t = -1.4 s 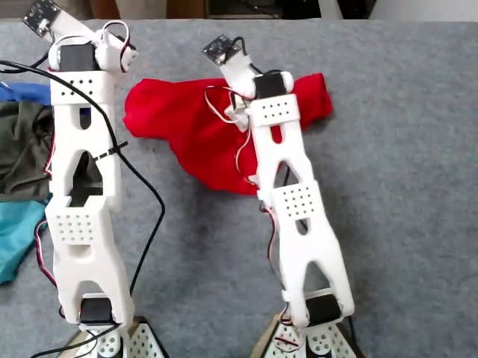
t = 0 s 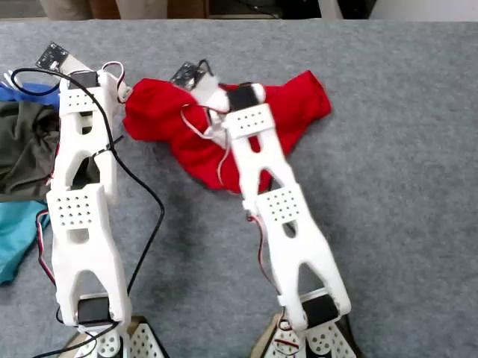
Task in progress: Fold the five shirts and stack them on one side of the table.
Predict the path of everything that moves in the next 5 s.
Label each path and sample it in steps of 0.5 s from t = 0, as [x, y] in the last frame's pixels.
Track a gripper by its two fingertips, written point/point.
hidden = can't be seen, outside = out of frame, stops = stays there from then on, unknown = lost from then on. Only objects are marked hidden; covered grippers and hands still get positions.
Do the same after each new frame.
red shirt: [226, 125] [252, 120] [279, 115] [298, 113] [307, 116] [335, 123] [358, 129] [358, 131] [362, 134] [361, 138] [359, 139]
left gripper: [99, 123]/[109, 117] [99, 123]/[108, 117] [98, 123]/[108, 117] [95, 124]/[105, 118] [88, 125]/[98, 119] [84, 127]/[94, 121] stops
right gripper: [231, 143]/[238, 139] [241, 133]/[248, 129] [251, 124]/[258, 119] [276, 120]/[283, 116] [323, 126]/[330, 123] [381, 137]/[387, 135] [420, 147]/[426, 145] [420, 135]/[428, 132] [420, 152]/[431, 150] [401, 178]/[416, 174] [386, 190]/[404, 185]

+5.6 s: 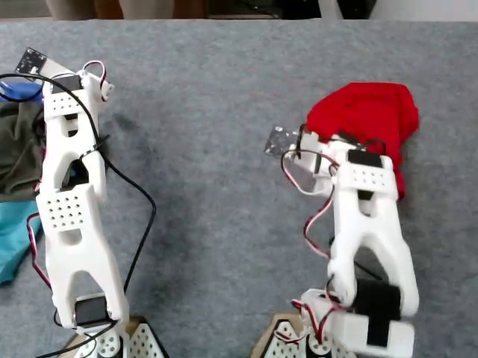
red shirt: [363, 136] [368, 133] [391, 124] [396, 121] [353, 120] [220, 128] [244, 145] [262, 146] [265, 145] [265, 150] [264, 152]
left gripper: [84, 128]/[94, 122] [84, 128]/[94, 122] [84, 128]/[94, 122] [84, 128]/[94, 122] [81, 128]/[91, 122] [50, 137]/[61, 131] [61, 128]/[78, 123] [141, 128]/[163, 121] [190, 152]/[203, 149] [197, 159]/[207, 157] [177, 138]/[186, 135]
right gripper: [348, 186]/[368, 169] [364, 160]/[379, 146] [395, 138]/[405, 131] [403, 124]/[409, 120] [353, 106]/[360, 102] [269, 115]/[276, 111] [298, 116]/[305, 112] [343, 132]/[350, 128] [355, 133]/[362, 129] [354, 136]/[361, 133] [353, 139]/[360, 135]

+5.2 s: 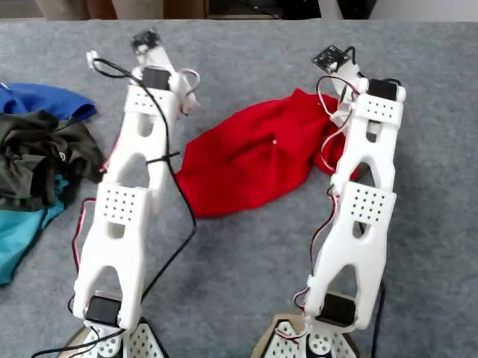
left gripper: [164, 123]/[173, 119] [194, 141]/[202, 138] [207, 148]/[214, 146] [197, 138]/[205, 135] [199, 136]/[207, 133] [201, 134]/[208, 131] [178, 115]/[187, 110] [170, 111]/[181, 106] [211, 139]/[220, 135] [211, 141]/[217, 137] [210, 141]/[216, 137]
right gripper: [353, 139]/[360, 135] [353, 139]/[360, 135] [353, 139]/[360, 135] [353, 139]/[360, 135] [353, 139]/[360, 135] [353, 139]/[360, 135] [342, 138]/[350, 134] [342, 135]/[352, 130] [390, 132]/[402, 128] [404, 133]/[417, 129] [368, 149]/[381, 145]

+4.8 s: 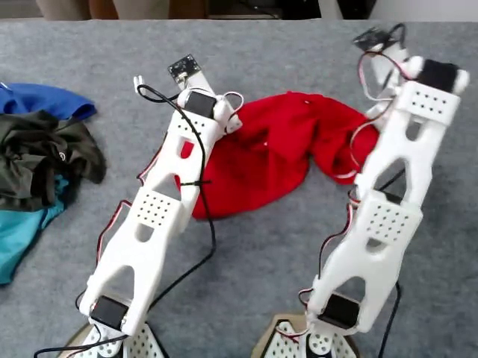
red shirt: [272, 151] [270, 151] [271, 154] [288, 157] [299, 158] [300, 158] [303, 151] [308, 141] stops
right gripper: [386, 139]/[400, 135] [340, 164]/[353, 160] [357, 176]/[367, 173] [397, 184]/[404, 182] [408, 176]/[418, 173] [385, 161]/[396, 157] [373, 140]/[382, 135] [389, 115]/[399, 110] [358, 122]/[372, 116] [333, 141]/[345, 135] [369, 142]/[377, 137]

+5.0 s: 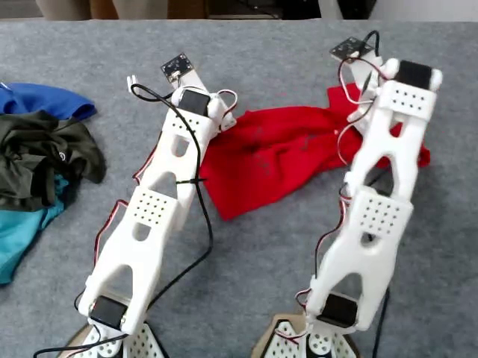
red shirt: [310, 144] [313, 150] [315, 155] [315, 157] [314, 157] [314, 157] [314, 158] [313, 162] stops
left gripper: [207, 139]/[214, 135] [207, 139]/[214, 135] [204, 137]/[211, 134] [202, 136]/[209, 133] [202, 136]/[208, 133] [202, 136]/[208, 133] [202, 136]/[208, 133] [201, 145]/[208, 141] [209, 161]/[218, 158] [212, 164]/[227, 160] [184, 143]/[213, 133]
right gripper: [369, 142]/[377, 137] [364, 188]/[372, 184] [370, 224]/[379, 220] [389, 191]/[402, 184] [393, 137]/[409, 129] [375, 124]/[390, 115] [366, 132]/[377, 124] [367, 139]/[376, 133] [377, 131]/[389, 124] [376, 125]/[391, 119] [333, 158]/[348, 152]

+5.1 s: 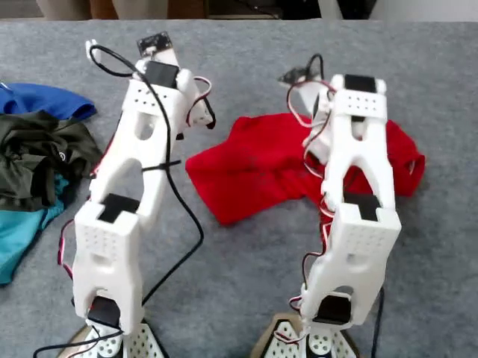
red shirt: [311, 165] [323, 169] [326, 169] [326, 169] [326, 169] [326, 169] [326, 169] [326, 169] [326, 169] [325, 168] [323, 165]
left gripper: [178, 139]/[210, 128] [205, 139]/[239, 125] [238, 148]/[267, 139] [239, 149]/[249, 146] [240, 145]/[250, 142] [223, 142]/[240, 136] [229, 148]/[240, 145] [237, 147]/[247, 145] [242, 142]/[251, 140] [241, 133]/[249, 130] [235, 128]/[244, 124]
right gripper: [324, 164]/[339, 159] [351, 186]/[361, 182] [359, 187]/[368, 183] stops

